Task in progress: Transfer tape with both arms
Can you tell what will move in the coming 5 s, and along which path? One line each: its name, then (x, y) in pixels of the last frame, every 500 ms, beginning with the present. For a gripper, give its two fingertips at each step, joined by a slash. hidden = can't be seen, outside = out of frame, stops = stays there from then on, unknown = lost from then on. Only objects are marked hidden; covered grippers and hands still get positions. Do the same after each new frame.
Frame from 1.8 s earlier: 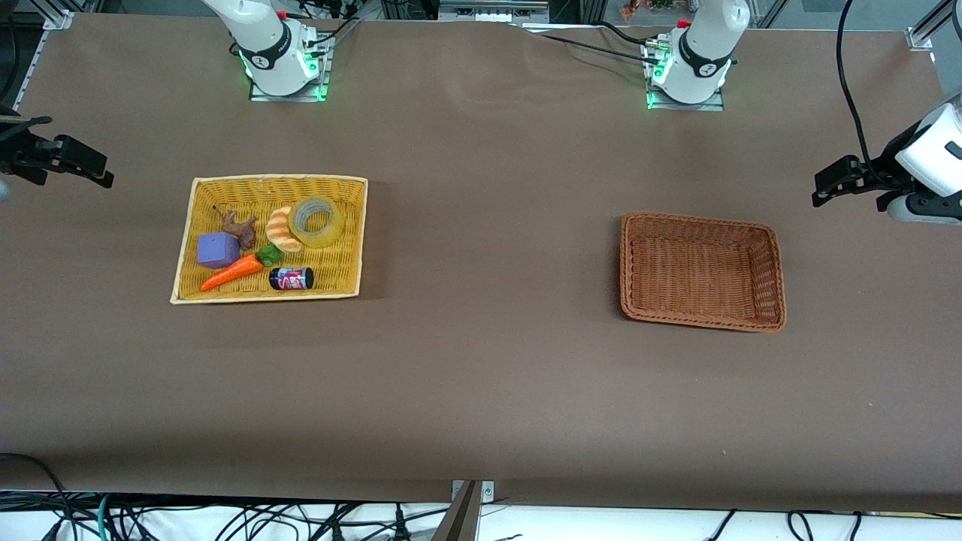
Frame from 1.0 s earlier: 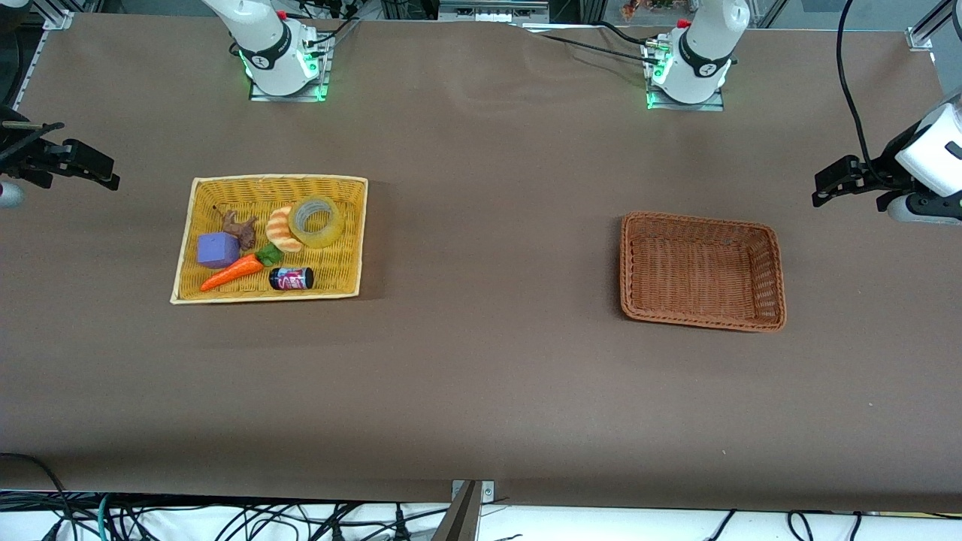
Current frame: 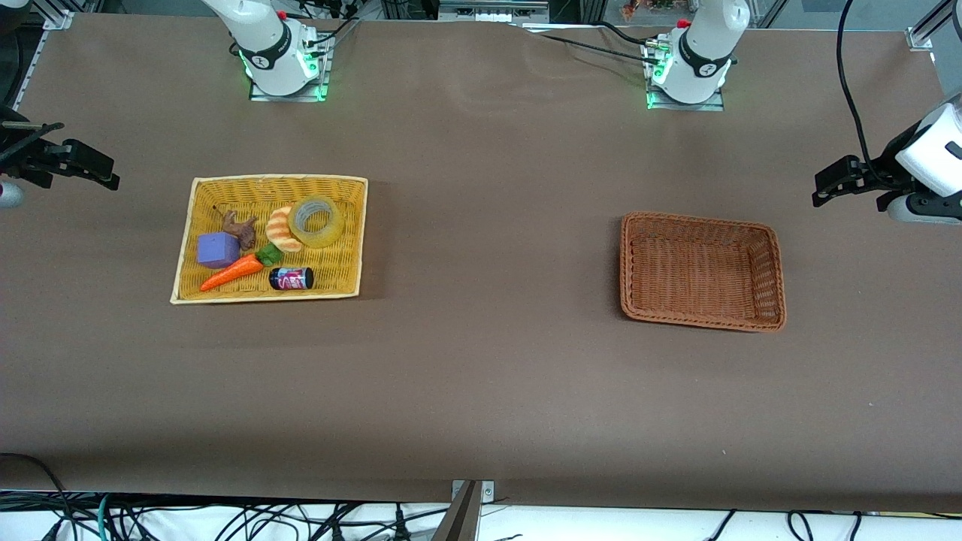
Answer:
robot's right gripper: (52, 182)/(114, 184) (51, 182)/(113, 184) (51, 182)/(113, 184) (90, 210)/(145, 212) (188, 238)/(233, 241) (259, 231)/(300, 235) (293, 223)/(333, 229) (310, 226)/(347, 233) (315, 222)/(351, 229) (320, 219)/(352, 225) (333, 224)/(341, 225)

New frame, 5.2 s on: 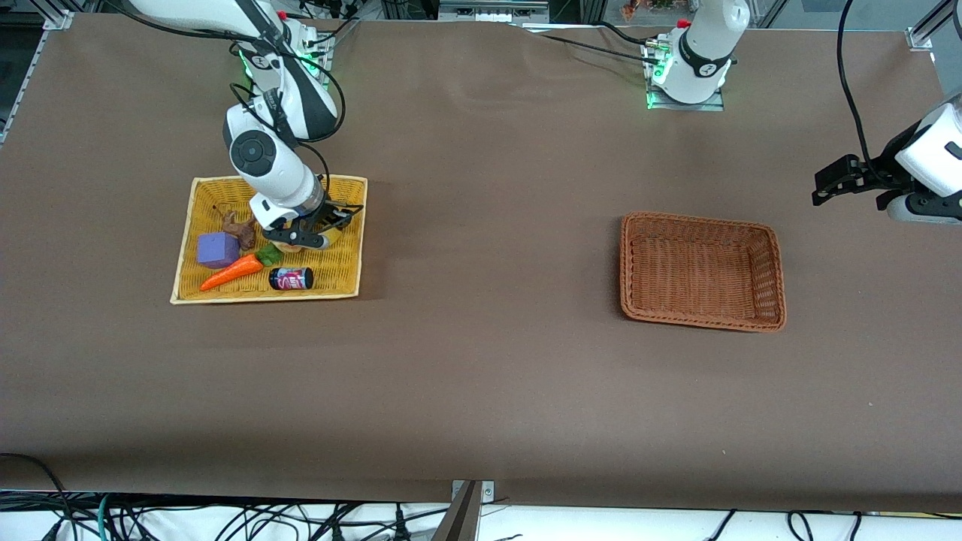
yellow tape roll: (316, 221) (389, 229) (463, 237) (488, 235) (493, 234) (493, 234) (493, 234) (493, 234) (493, 234) (493, 234) hidden
robot's left gripper: (816, 199)/(876, 203) (814, 199)/(873, 204) (778, 212)/(835, 220) (779, 213)/(835, 221) (779, 213)/(836, 221) (766, 209)/(820, 219) (664, 201)/(714, 213) (527, 206)/(573, 212) (497, 223)/(536, 231) (505, 236)/(526, 246) (524, 241)/(533, 245)
robot's right gripper: (331, 226)/(339, 227) (355, 233)/(365, 235) (469, 245)/(478, 249) (500, 239)/(507, 244) (506, 242)/(514, 246) (489, 240)/(521, 255) (374, 262)/(425, 268) (151, 269)/(209, 263) (56, 254)/(119, 254) outside/(70, 192) (22, 184)/(90, 188)

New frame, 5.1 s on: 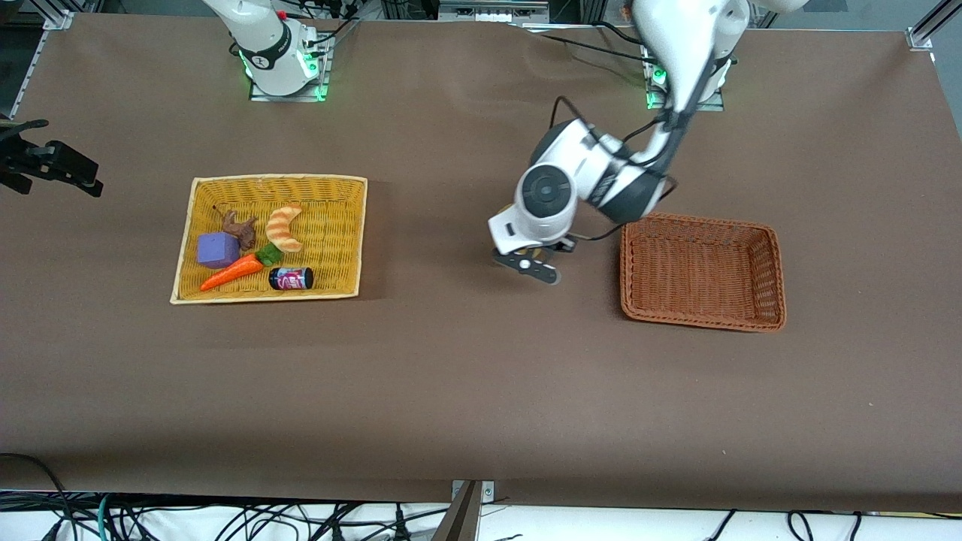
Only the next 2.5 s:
yellow tape roll: hidden (666, 237) (732, 258) (711, 275) stops
robot's left gripper: (537, 238)/(546, 242) (694, 245)/(706, 249) (760, 279)/(769, 283) (730, 277)/(749, 286) (775, 255)/(824, 276) (793, 205)/(851, 227)

